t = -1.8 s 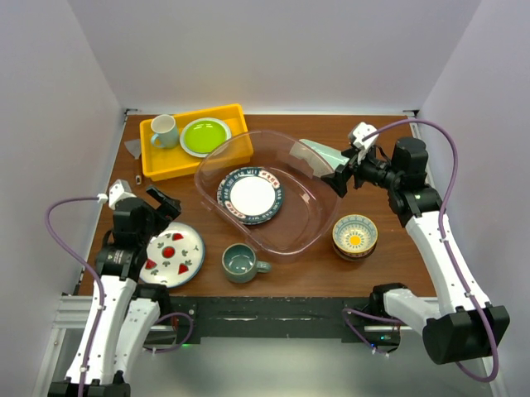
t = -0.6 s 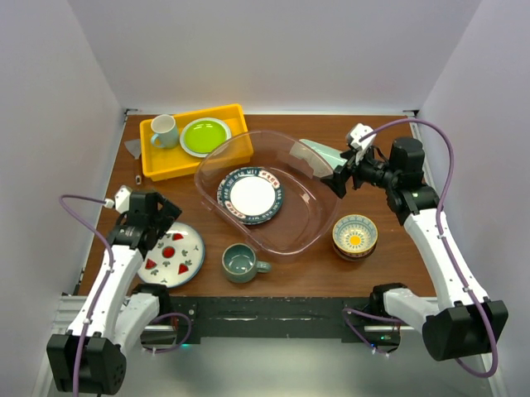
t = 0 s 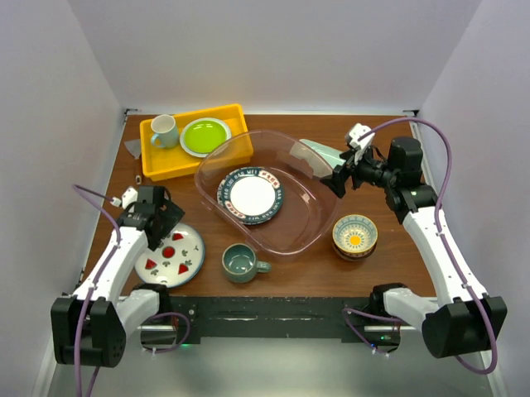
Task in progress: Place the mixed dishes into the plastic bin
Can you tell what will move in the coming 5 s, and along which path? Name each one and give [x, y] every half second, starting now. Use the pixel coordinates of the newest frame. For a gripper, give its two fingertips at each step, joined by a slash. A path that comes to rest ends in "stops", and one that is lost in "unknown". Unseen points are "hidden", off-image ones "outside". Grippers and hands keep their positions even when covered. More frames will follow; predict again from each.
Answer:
white watermelon-pattern plate: [169, 255] [169, 255] [169, 255] [158, 252] [153, 245] [150, 238] [150, 234] [152, 233] [155, 232] [156, 232] [165, 219]
robot's left gripper: [160, 240]/[178, 217] [163, 234]/[179, 217] [166, 231]/[179, 217] [171, 223]/[172, 222] [166, 217]/[166, 217] [162, 208]/[162, 208] [160, 204]/[160, 204] [160, 204]/[160, 204] [159, 204]/[159, 204] [158, 205]/[158, 205] [147, 188]/[157, 174]
robot's right gripper: [321, 179]/[339, 156] [321, 179]/[339, 156] [321, 179]/[339, 156] [321, 179]/[339, 156] [321, 179]/[339, 157] [314, 185]/[329, 160] [233, 222]/[234, 192] [184, 223]/[195, 199] [170, 228]/[185, 211] [174, 220]/[176, 218] [183, 209]/[185, 207]

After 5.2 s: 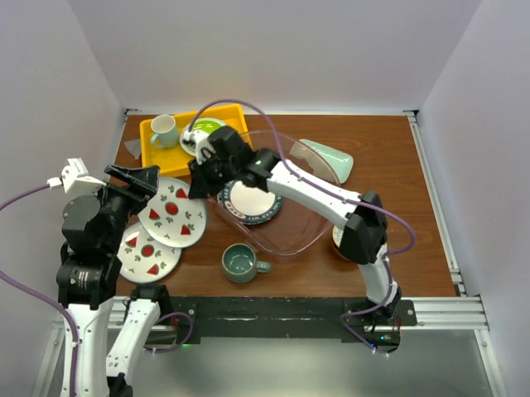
white watermelon-pattern plate: [171, 212] [199, 182] [228, 174] [249, 170] [253, 171] [253, 175] [253, 176] [253, 179] [255, 183] [256, 187] [254, 190]
robot's left gripper: [142, 180]/[156, 166] [143, 179]/[165, 175] [156, 192]/[178, 189] [158, 197]/[179, 193] stops
robot's right gripper: [191, 194]/[193, 192] [227, 159]/[228, 158] [261, 147]/[262, 146] [270, 144]/[272, 143] [273, 146]/[274, 145] [272, 151]/[273, 150] [272, 152]/[273, 151] [272, 154]/[273, 154] [272, 159]/[273, 159] [270, 168]/[273, 167] [265, 177]/[274, 172]

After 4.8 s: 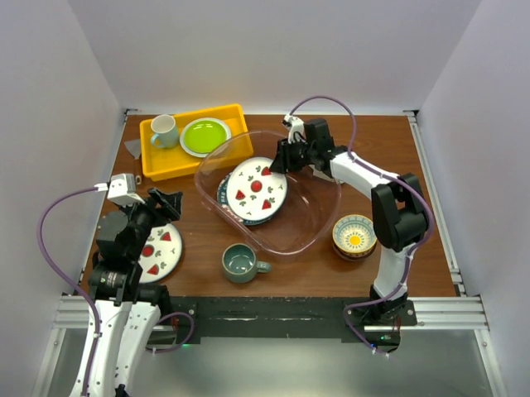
robot's left gripper: [158, 196]/[180, 192] [158, 196]/[180, 192] [158, 196]/[181, 191] [157, 197]/[184, 191] [158, 197]/[184, 191] [158, 198]/[184, 191] [157, 199]/[184, 191] [156, 199]/[183, 191] [158, 201]/[184, 193] [156, 203]/[183, 194] [147, 218]/[172, 203]
robot's right gripper: [269, 170]/[276, 168] [259, 184]/[274, 172] [261, 179]/[275, 157] [289, 168]/[305, 142] [310, 164]/[326, 142] [310, 166]/[325, 144] [310, 168]/[324, 145] [310, 171]/[324, 148] [309, 172]/[323, 149] [308, 175]/[322, 153] [308, 176]/[321, 153]

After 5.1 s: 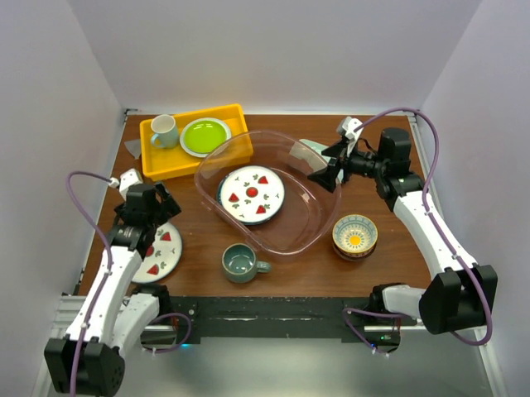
white watermelon-pattern plate: [148, 251] [148, 251] [146, 251] [140, 252] [138, 249] [144, 238] [148, 224] [152, 214] [159, 209] stops
robot's left gripper: [147, 219]/[172, 205] [156, 230]/[178, 217] [163, 233]/[173, 226] [163, 233]/[163, 233] [158, 227]/[158, 227] [155, 212]/[155, 212] [153, 197]/[153, 197] [154, 191]/[154, 191] [160, 187]/[160, 187] [165, 186]/[165, 186] [157, 189]/[157, 189]
robot's right gripper: [308, 176]/[321, 153] [308, 176]/[321, 153] [308, 177]/[321, 155] [308, 177]/[321, 154] [308, 177]/[321, 154] [308, 177]/[321, 154] [308, 177]/[321, 154] [307, 178]/[320, 155] [275, 196]/[281, 167] [206, 223]/[211, 188] [175, 230]/[196, 201]

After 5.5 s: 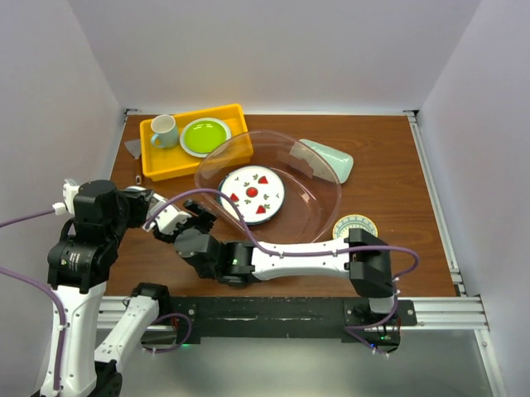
white watermelon-pattern plate: [159, 207] [158, 204] hidden [230, 154] [275, 146] [270, 160] [267, 163] [263, 171] [258, 182] [256, 186] [256, 187]
robot's left gripper: [151, 191]/[151, 191] [147, 191]/[148, 186] [145, 179]/[154, 152] [123, 166]/[142, 153] [142, 183]/[169, 174] [150, 198]/[178, 191] [151, 194]/[179, 188] stops
robot's right gripper: [177, 215]/[192, 200] [180, 207]/[181, 206] [194, 194]/[196, 192] [257, 139]/[259, 138] [300, 149]/[302, 148] [296, 156]/[297, 155] [290, 162]/[292, 161] [291, 167]/[292, 167] [280, 179]/[282, 179] [277, 185]/[279, 185] [274, 183]/[281, 184]

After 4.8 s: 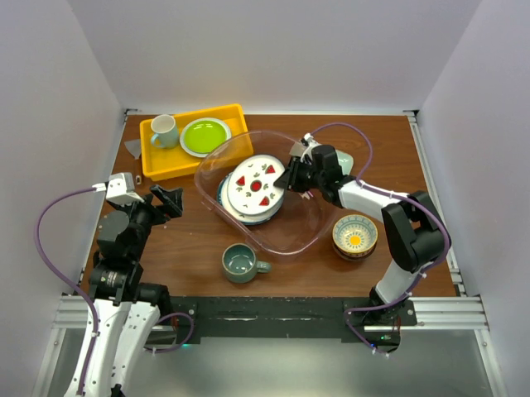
robot's left gripper: [152, 194]/[180, 188] [152, 194]/[180, 188] [152, 194]/[180, 188] [152, 193]/[180, 189] [154, 193]/[182, 189] [157, 192]/[185, 190] [164, 190]/[191, 191] [169, 190]/[195, 192] [171, 190]/[197, 193] stops
robot's right gripper: [275, 183]/[280, 184] [272, 182]/[285, 184] [269, 186]/[288, 181] [274, 186]/[289, 167] [296, 191]/[307, 162] [324, 189]/[340, 159] [343, 194]/[364, 167] [363, 198]/[388, 175] [371, 214]/[391, 196] [356, 197]/[372, 188] [347, 171]/[360, 176]

